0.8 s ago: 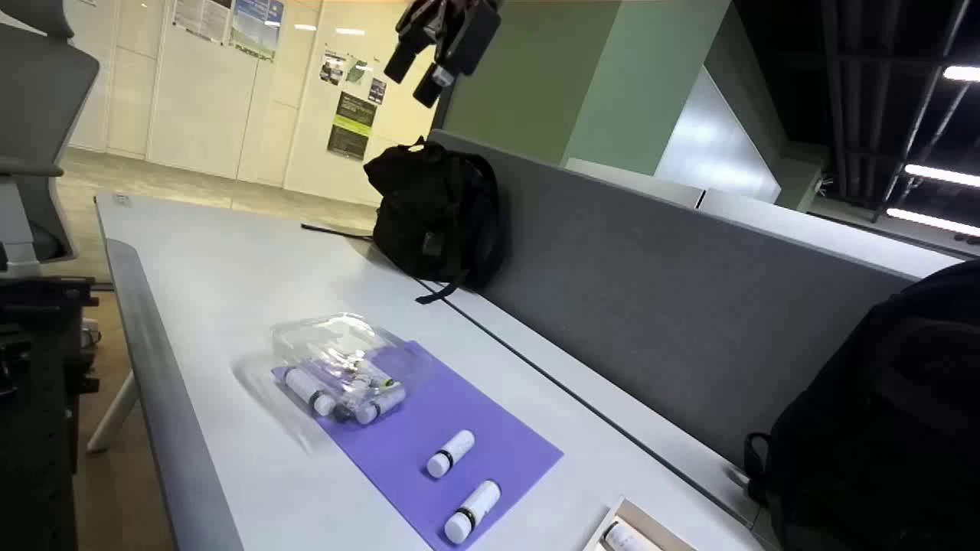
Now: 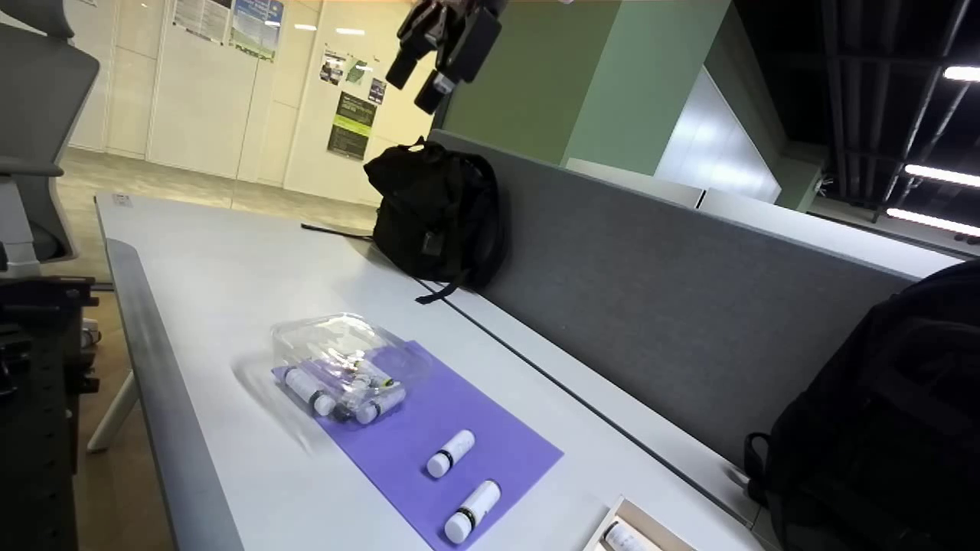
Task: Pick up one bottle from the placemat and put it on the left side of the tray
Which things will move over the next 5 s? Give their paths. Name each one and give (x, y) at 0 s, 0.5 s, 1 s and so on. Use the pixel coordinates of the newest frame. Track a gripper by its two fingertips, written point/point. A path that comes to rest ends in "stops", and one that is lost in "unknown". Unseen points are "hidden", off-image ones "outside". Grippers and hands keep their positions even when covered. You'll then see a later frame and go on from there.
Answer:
small white bottle with black band: (450, 453) (450, 453) (450, 453) (450, 453) (450, 453) (450, 453) (461, 461) (468, 467) (460, 460) (451, 452) (449, 450)
gripper: (425, 110)/(396, 86) (464, 245)/(434, 214) (500, 363)/(471, 316) (506, 377)/(473, 328) (497, 434)/(453, 384) (484, 471)/(439, 420) (477, 469)/(456, 441) (488, 476)/(487, 472) (473, 480)/(464, 448) (465, 481)/(452, 425) (444, 481)/(435, 438)

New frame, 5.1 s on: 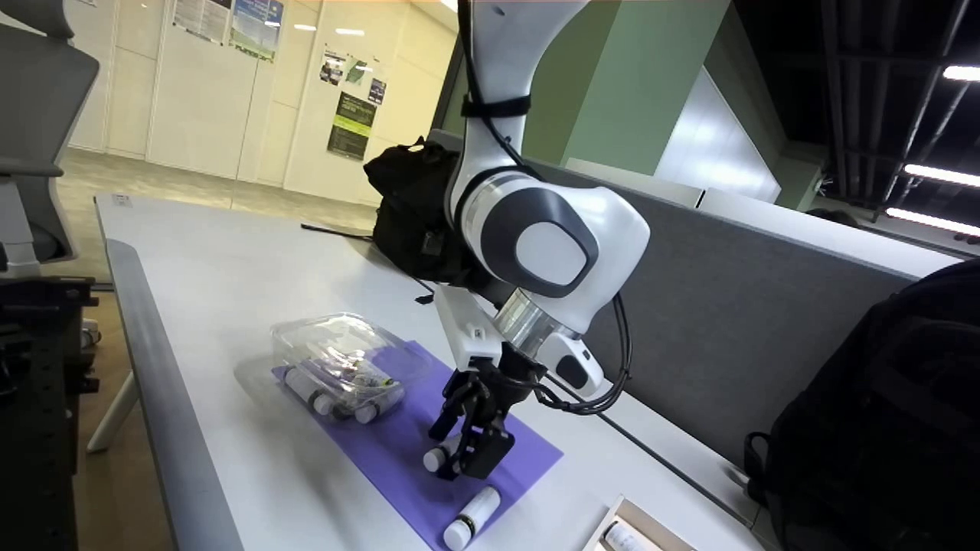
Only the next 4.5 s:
small white bottle with black band: (449, 450) (479, 451) (573, 471) (641, 510) (639, 519) (634, 545) hidden hidden hidden hidden
gripper: (445, 480)/(436, 440) (470, 465)/(467, 448) (568, 486)/(568, 467) (625, 521)/(628, 499) (628, 533)/(632, 510) outside/(627, 537) outside outside outside outside

